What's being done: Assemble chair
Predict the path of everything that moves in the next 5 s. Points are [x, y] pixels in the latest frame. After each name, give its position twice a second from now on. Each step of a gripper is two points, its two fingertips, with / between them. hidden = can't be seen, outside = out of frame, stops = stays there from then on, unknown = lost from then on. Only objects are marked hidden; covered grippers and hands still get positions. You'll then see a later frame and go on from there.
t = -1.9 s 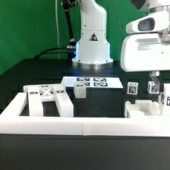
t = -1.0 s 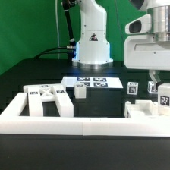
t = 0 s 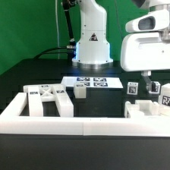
gripper: [156, 91]/outside [158, 92]/outside [164, 91]/outside [162, 91]/outside [162, 91]/outside [158, 90]/outside [158, 91]/outside [162, 92]/outside [168, 91]/outside [164, 91]/outside [162, 90]/outside

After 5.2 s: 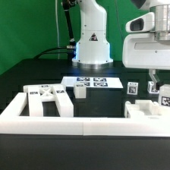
white chair leg: [165, 99] [165, 99] [165, 99] [165, 99] [165, 99] [165, 99] [163, 99] [161, 99] stops
white chair seat: [147, 111] [147, 111] [147, 111] [147, 111] [146, 110] [146, 110] [145, 110] stops
gripper: [162, 90]/outside [157, 89]/outside [158, 91]/outside [160, 92]/outside [167, 91]/outside [164, 91]/outside [156, 90]/outside [145, 77]/outside [134, 70]/[167, 70] [118, 69]/[149, 69] [75, 73]/[104, 74]

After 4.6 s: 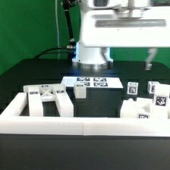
gripper: [105, 69]/[135, 69] [76, 73]/[105, 74] [77, 76]/[104, 76] [74, 76]/[100, 76] [71, 78]/[96, 76] [73, 80]/[98, 78] [69, 82]/[94, 80] [67, 86]/[90, 86] [68, 87]/[92, 87] [73, 88]/[96, 87] [73, 88]/[96, 88]

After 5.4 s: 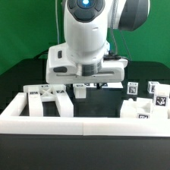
white chair leg: [80, 90] [80, 90] [80, 90] [85, 88] [94, 78] [99, 73] [101, 67] [102, 67] [106, 71] [113, 74] [126, 80]
gripper: [73, 89]/[96, 88] [73, 91]/[95, 90] [72, 92]/[94, 91] [78, 92]/[88, 92] [83, 88]/[94, 88] [92, 76]/[103, 75] [95, 69]/[107, 68] [97, 64]/[110, 64] [103, 64]/[115, 64] [104, 66]/[116, 66] [122, 71]/[135, 72]

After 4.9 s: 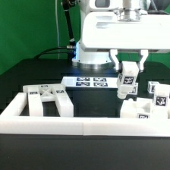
white chair leg: [127, 79] [120, 81] [126, 84] [125, 83] [129, 85] [133, 89] [135, 93] [135, 94] stops
gripper: [121, 71]/[134, 71] [115, 74]/[128, 74] [122, 77]/[136, 77] [117, 75]/[131, 75] [123, 77]/[136, 77] [127, 82]/[141, 82] [130, 85]/[143, 85] [128, 88]/[142, 88] [128, 88]/[141, 88] [128, 88]/[141, 88] [120, 90]/[149, 89]

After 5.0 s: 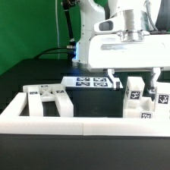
white chair leg: [163, 97] [163, 97] [163, 97] [163, 97] [163, 97] [161, 97] [161, 97] [160, 98] [163, 99] [166, 99] [166, 99]
white chair leg: [134, 94] [134, 94] [134, 94] [134, 94] [134, 94] [132, 94] [130, 94] [128, 93] [133, 93] [139, 94] [141, 94]
gripper: [120, 90]/[149, 89] [118, 82]/[148, 81] [120, 87]/[150, 84] [123, 87]/[153, 82] [116, 86]/[146, 82] [124, 85]/[138, 83] [124, 84]/[138, 83] [122, 84]/[136, 84] [123, 83]/[134, 84] [140, 83]/[146, 84] [139, 83]/[149, 85]

